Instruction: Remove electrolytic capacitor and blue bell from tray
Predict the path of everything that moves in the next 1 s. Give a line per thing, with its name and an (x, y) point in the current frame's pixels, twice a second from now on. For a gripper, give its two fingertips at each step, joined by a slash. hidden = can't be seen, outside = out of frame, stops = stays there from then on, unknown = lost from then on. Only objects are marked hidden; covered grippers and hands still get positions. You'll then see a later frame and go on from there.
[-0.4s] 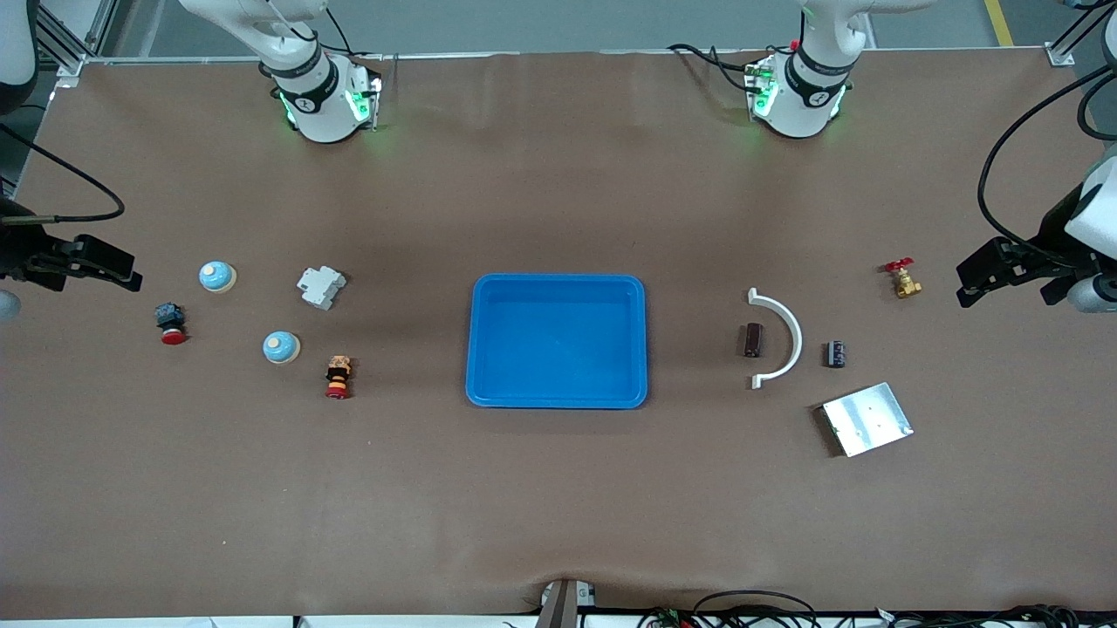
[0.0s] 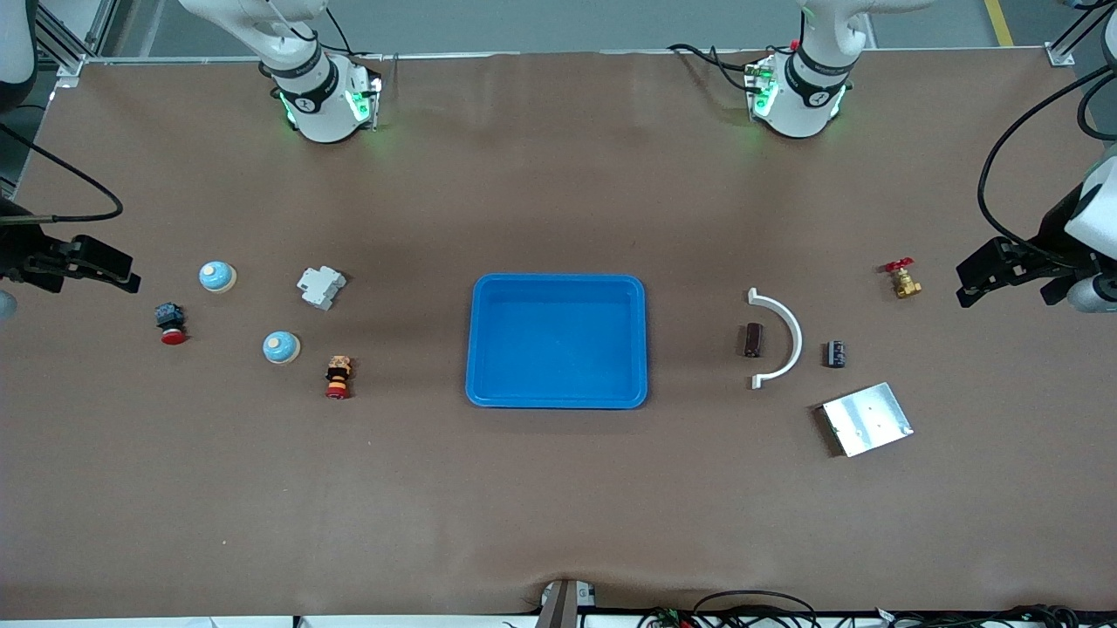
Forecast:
robot's left gripper: (964, 302)/(1041, 299) (952, 282)/(1026, 279) (950, 280)/(1024, 277)

